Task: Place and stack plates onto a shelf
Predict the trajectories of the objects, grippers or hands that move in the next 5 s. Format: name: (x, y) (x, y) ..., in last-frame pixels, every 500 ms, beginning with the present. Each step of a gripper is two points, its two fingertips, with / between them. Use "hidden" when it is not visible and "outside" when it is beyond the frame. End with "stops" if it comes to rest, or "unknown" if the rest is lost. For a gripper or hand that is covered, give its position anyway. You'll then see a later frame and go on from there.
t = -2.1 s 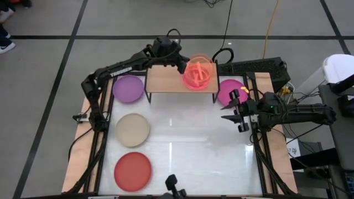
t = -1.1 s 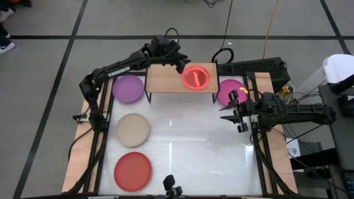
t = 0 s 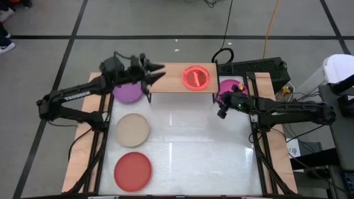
magenta plate: (232, 93) (232, 93) (232, 93) (232, 92) (233, 90) (234, 82) (227, 66) (198, 66) (168, 66) (164, 73) (166, 72)
robot's left gripper: (165, 67)/(165, 73) (156, 87)/(156, 94) (155, 91)/(156, 97) (155, 91)/(156, 98) (156, 91)/(157, 98) (157, 91)/(159, 97) (156, 89)/(157, 95) (150, 86)/(152, 92) (140, 84)/(143, 89) stops
robot's right gripper: (215, 99)/(217, 95) (216, 101)/(218, 96) (224, 107)/(227, 103) (228, 104)/(230, 101) (228, 102)/(229, 102) (228, 95)/(228, 95) (223, 77)/(223, 76) (196, 78)/(196, 78) (171, 83)/(171, 83) (167, 91)/(167, 91) (170, 88)/(170, 88)

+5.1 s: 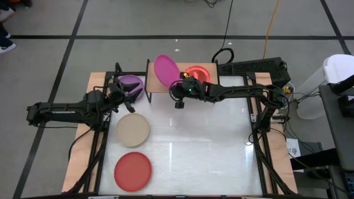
translucent red plate: (196, 77) (198, 77) (200, 77) (204, 78) (207, 78) (209, 78) stops
magenta plate: (167, 71) (168, 72) (169, 73) (174, 76) (176, 77) (174, 77) (169, 74) stops
robot's right gripper: (170, 88)/(170, 88) (173, 89)/(173, 89) (172, 90)/(172, 89) (171, 90)/(172, 88) (174, 93)/(174, 90) (173, 91)/(173, 91) (169, 88)/(169, 88) (167, 87)/(167, 87) (165, 91)/(165, 88) (177, 85)/(177, 79) (220, 70)/(222, 68)

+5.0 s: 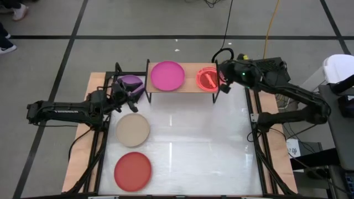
robot's left gripper: (143, 83)/(146, 88) (144, 83)/(146, 88) (144, 83)/(146, 88) (144, 83)/(146, 88) (144, 83)/(146, 88) (144, 83)/(147, 88) (145, 85)/(147, 90) (143, 90)/(148, 94) (132, 101)/(136, 105) (130, 98)/(135, 104) (131, 96)/(136, 101)
robot's right gripper: (220, 70)/(222, 68) (230, 76)/(230, 76) (220, 76)/(220, 76) (219, 75)/(219, 75) (220, 76)/(220, 76) (217, 77)/(217, 77) (228, 70)/(228, 70) (227, 71)/(227, 71) (223, 82)/(223, 82) (221, 87)/(221, 86) (220, 88)/(221, 87)

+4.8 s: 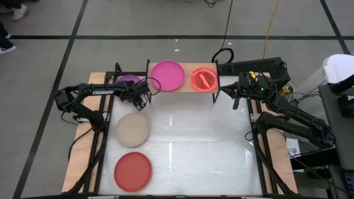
purple plate: (128, 89) (129, 89) (129, 89) (123, 86) (124, 72) (150, 61) (172, 72) (169, 74) stops
robot's left gripper: (132, 96)/(136, 101) (127, 97)/(131, 102) (127, 98)/(132, 103) (128, 99)/(129, 100) (129, 86)/(130, 87) (154, 73)/(154, 74) (167, 85)/(167, 86) (162, 80)/(163, 86) (151, 84)/(153, 92) (146, 92)/(149, 100) (145, 97)/(148, 105)
robot's right gripper: (220, 88)/(221, 87) (220, 88)/(221, 88) (221, 88)/(221, 87) (221, 88)/(221, 88) (221, 88)/(221, 87) (221, 86)/(221, 86) (221, 87)/(221, 86) (221, 87)/(221, 86) (221, 87)/(221, 86) (219, 91)/(219, 90) (213, 95)/(213, 95)

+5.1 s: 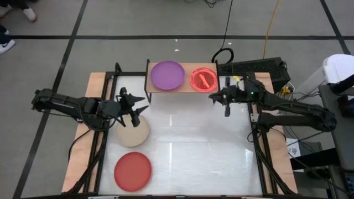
beige plate: (133, 130) (133, 130) (133, 130) (133, 130) (133, 130) (133, 130) (133, 130) (139, 130) (147, 131) (155, 132) (160, 130)
robot's left gripper: (146, 98)/(149, 105) (145, 98)/(149, 106) (145, 96)/(148, 103) (145, 97)/(148, 104) (143, 99)/(147, 105) (133, 105)/(138, 109) (121, 116)/(127, 119) (124, 119)/(130, 122) (147, 117)/(152, 121) (150, 107)/(153, 112) (147, 99)/(150, 105)
robot's right gripper: (209, 96)/(209, 95) (196, 105)/(195, 104) (186, 113)/(186, 113) (183, 120)/(182, 116) (179, 121)/(178, 116) (169, 130)/(167, 126) (168, 131)/(167, 127) (168, 131)/(167, 127) (170, 132)/(168, 127) (177, 139)/(175, 135) (174, 141)/(172, 137)

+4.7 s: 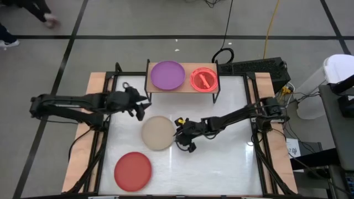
beige plate: (158, 133) (162, 128) (165, 118) (169, 89) (172, 66) (168, 74) stops
opaque red plate: (133, 171) (133, 171) (133, 171) (133, 171) (133, 171) (133, 171) (133, 171) (133, 171) (138, 170) (144, 168) (150, 166)
robot's left gripper: (148, 99)/(152, 104) (147, 99)/(150, 105) (148, 99)/(151, 105) (150, 96)/(153, 102) (150, 97)/(152, 104) (151, 98)/(154, 105) (148, 106)/(151, 112) (148, 131)/(150, 137) (147, 146)/(147, 152) (145, 153)/(144, 160) (149, 154)/(149, 155)
robot's right gripper: (174, 140)/(172, 136) (173, 139)/(172, 135) (171, 135)/(171, 135) (170, 93)/(170, 93) (172, 83)/(172, 82) (171, 85)/(172, 80) (170, 98)/(170, 93) (190, 118)/(190, 113) (209, 124)/(209, 119) stops

